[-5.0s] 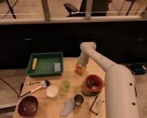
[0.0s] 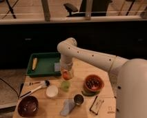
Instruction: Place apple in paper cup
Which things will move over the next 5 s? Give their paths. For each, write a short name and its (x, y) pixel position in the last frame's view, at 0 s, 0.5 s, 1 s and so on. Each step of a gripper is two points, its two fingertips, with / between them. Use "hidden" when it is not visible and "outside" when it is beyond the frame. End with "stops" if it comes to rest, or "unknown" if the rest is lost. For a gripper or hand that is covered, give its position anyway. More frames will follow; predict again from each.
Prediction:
red-yellow apple: (67, 75) (65, 77) (64, 78) (63, 80) (61, 81) (60, 83) (58, 84) (57, 85) (56, 87) (54, 88) (53, 90)
robot's right gripper: (64, 77)/(63, 76) (61, 79)/(60, 79) (56, 81)/(55, 81) (51, 86)/(50, 85) (50, 89)/(49, 88) (53, 90)/(47, 89) (52, 91)/(48, 90) (52, 91)/(48, 90) (52, 92)/(47, 91) (53, 92)/(47, 91) (52, 92)/(48, 91)

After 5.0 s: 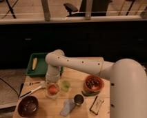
red-yellow apple: (53, 90) (53, 90) (53, 91) (53, 91) (53, 92) (54, 92) (54, 93) (54, 93) stops
robot's right gripper: (52, 92)/(48, 91) (53, 91)/(49, 91) (54, 91)/(50, 90) (56, 90)/(50, 89) (58, 90)/(49, 89) (63, 90)/(46, 86) (59, 90)/(50, 88) (59, 89)/(52, 87) (58, 88)/(52, 87) stops

